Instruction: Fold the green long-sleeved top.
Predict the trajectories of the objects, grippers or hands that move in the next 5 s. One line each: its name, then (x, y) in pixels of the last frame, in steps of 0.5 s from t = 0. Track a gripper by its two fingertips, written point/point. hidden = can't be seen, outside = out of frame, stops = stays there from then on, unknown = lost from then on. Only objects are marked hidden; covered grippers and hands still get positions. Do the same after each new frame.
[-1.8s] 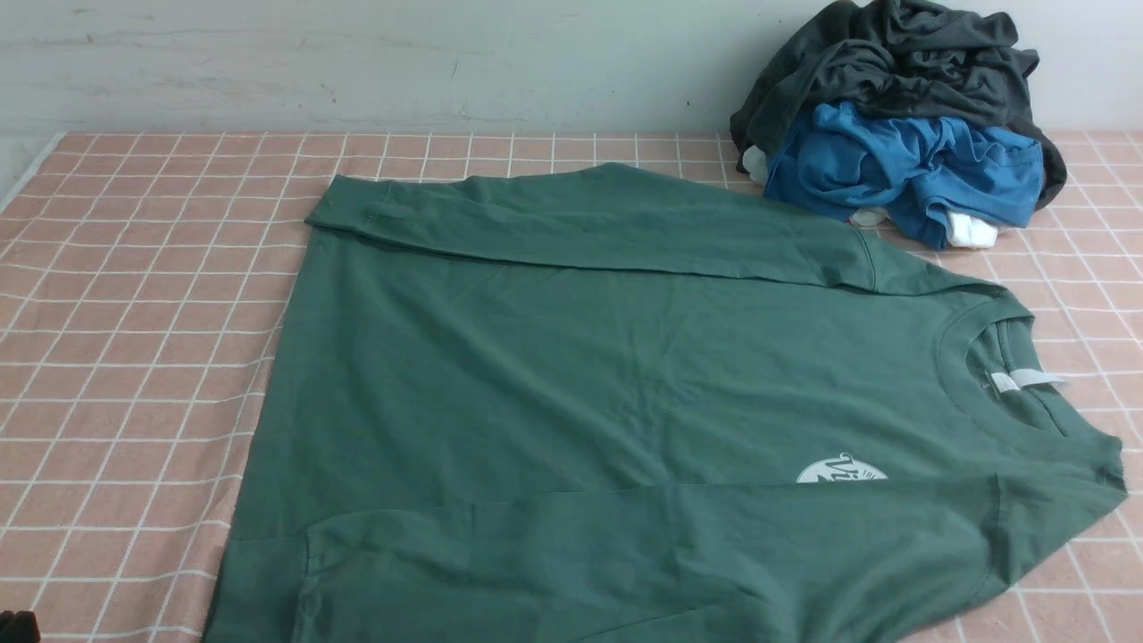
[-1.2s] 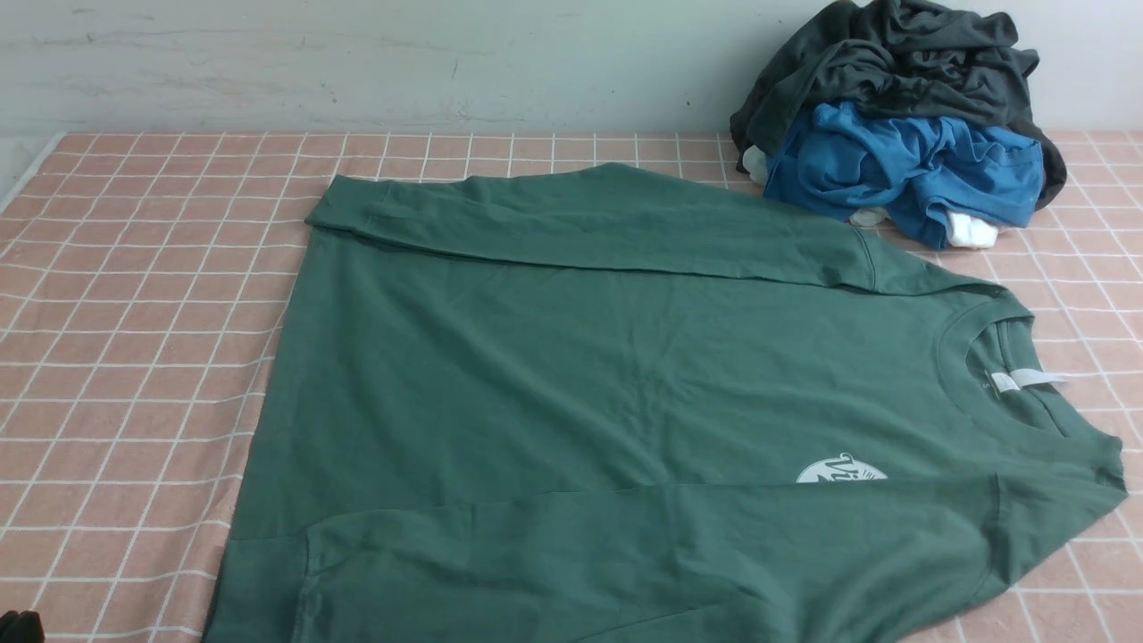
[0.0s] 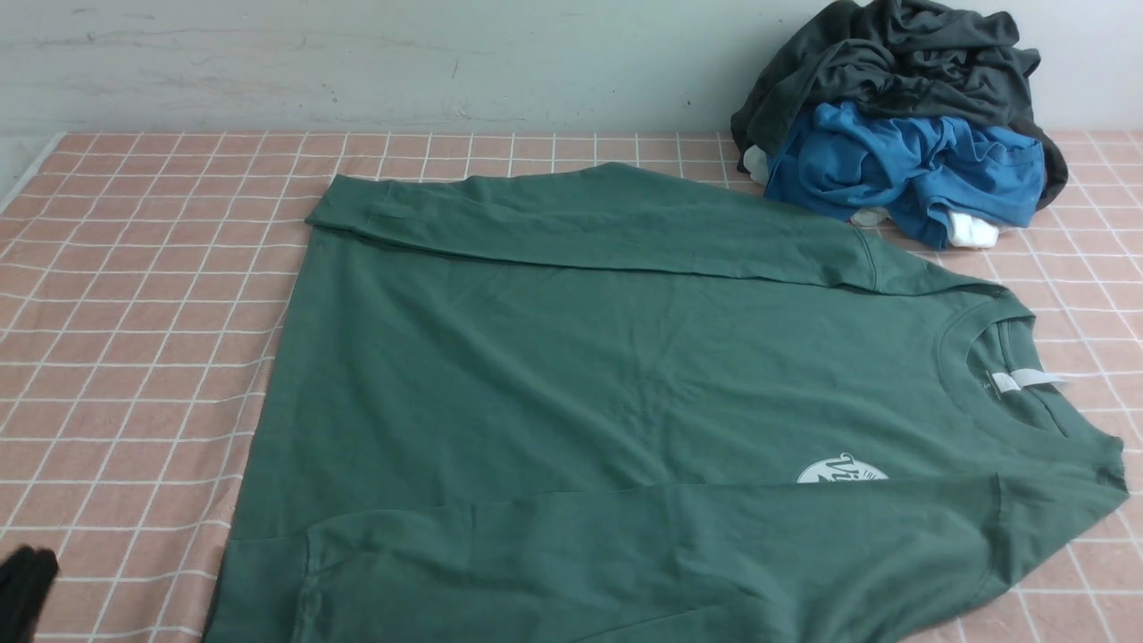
robot's left gripper: (56, 589)/(56, 589) outside (165, 336)/(165, 336) (288, 556)/(330, 559) (280, 558)/(287, 558) (257, 521)/(262, 522) (237, 550)/(292, 556) (235, 559)/(260, 563) (247, 444)/(250, 444) (310, 312)/(314, 313) (297, 192)/(344, 188)
robot's right gripper: outside outside outside (983, 529)/(983, 529) (965, 487)/(966, 487) (963, 486)/(963, 486) (958, 486)/(959, 486) (957, 486)/(957, 486) (950, 485)/(951, 485) stops

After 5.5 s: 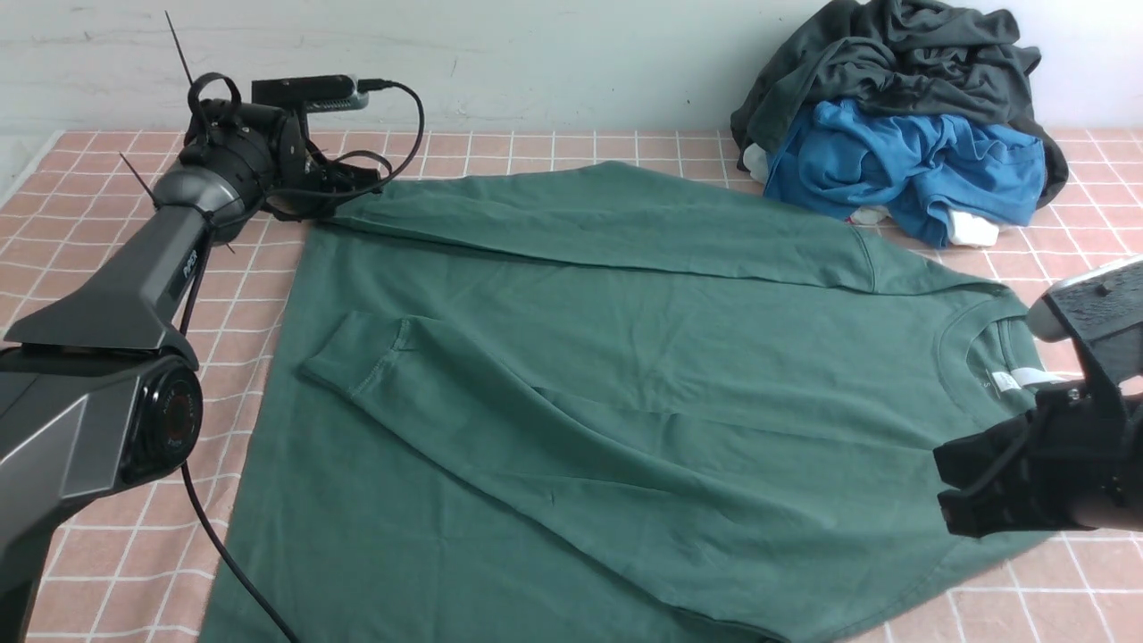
green long-sleeved top: (629, 420) (629, 423) (627, 430) (625, 434) (625, 434) (625, 434) (625, 434) (625, 434) (622, 431) (611, 424) (599, 415)
robot's left gripper: (322, 202)/(325, 202) (304, 196)/(306, 197) (262, 344)/(265, 345) (246, 367)/(297, 385) outside outside outside (181, 599)/(181, 599) (217, 607)/(217, 607) outside outside
robot's right gripper: (950, 464)/(951, 464) (950, 461)/(951, 461) (962, 444)/(963, 443) (963, 440)/(964, 440) (908, 517)/(908, 516) (878, 537)/(879, 537) (886, 521)/(887, 520) (959, 609)/(961, 561) (953, 577)/(951, 538) (954, 468)/(956, 465) (938, 455)/(940, 452)

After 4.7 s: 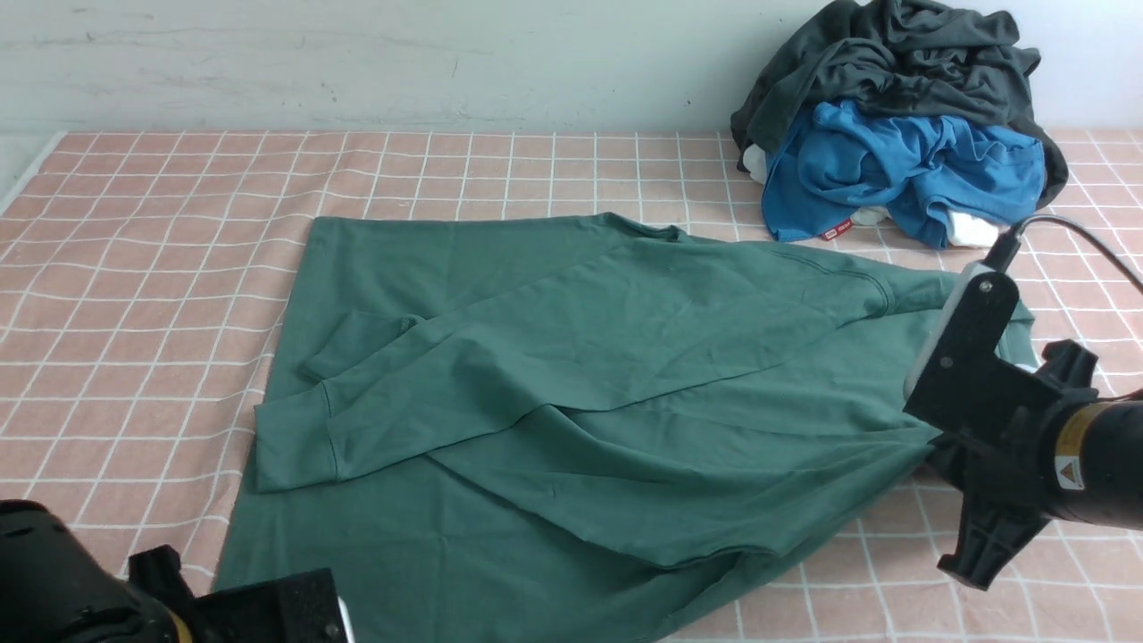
green long-sleeved top: (604, 420) (597, 413) (598, 366) (605, 314) (614, 303) (625, 307) (625, 307) (625, 307) (625, 307) (741, 280) (627, 288)
robot's left gripper: outside outside (246, 462)/(247, 463) (287, 154)/(287, 154) (298, 165)/(333, 174) (338, 240)/(367, 248) (362, 236)/(364, 236) (189, 292)/(193, 293) (124, 424)/(127, 426) (138, 404)/(142, 405) (143, 396)/(146, 397)
robot's right gripper: (941, 458)/(942, 456) (946, 437)/(948, 434) (960, 411)/(961, 408) (878, 257)/(879, 255) (850, 237)/(872, 206) (897, 271)/(903, 268) (1034, 251)/(1035, 250) (996, 306)/(1041, 305) (974, 329)/(1002, 331) (1124, 147)/(1131, 147) (596, 77)/(601, 79)

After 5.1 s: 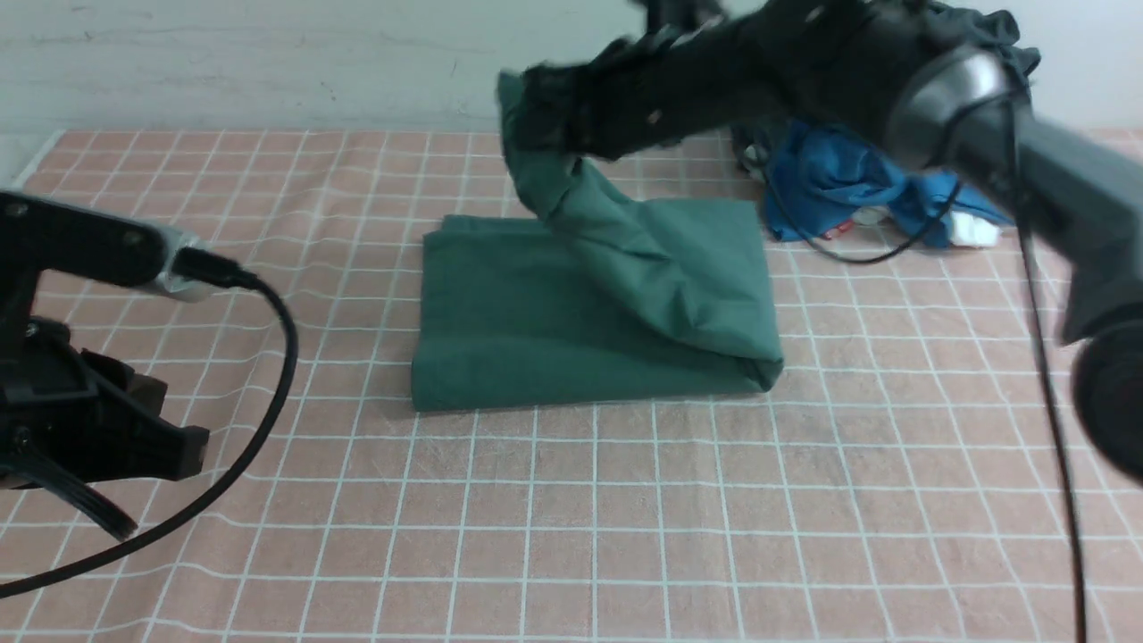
robot's left gripper: (146, 397)/(150, 398) (148, 395)/(152, 396) (142, 401)/(146, 402) (149, 402)/(153, 403) (127, 385)/(131, 386) (118, 389)/(122, 390) (4, 416)/(9, 418) outside outside stops
robot's right gripper: (521, 138)/(525, 139) (469, 138)/(495, 145) (631, 158)/(638, 156) (612, 327)/(612, 327) (617, 253)/(618, 253) (579, 270)/(579, 270) (890, 98)/(890, 98) outside outside outside outside

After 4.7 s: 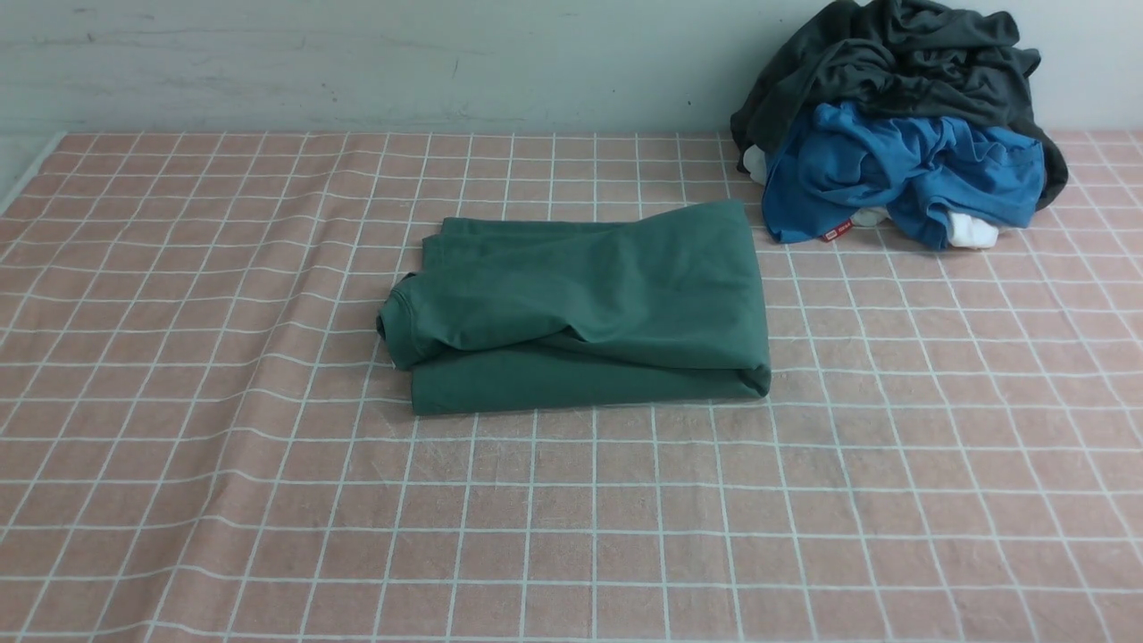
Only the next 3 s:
robot's left gripper: outside outside outside (43, 641)/outside stops

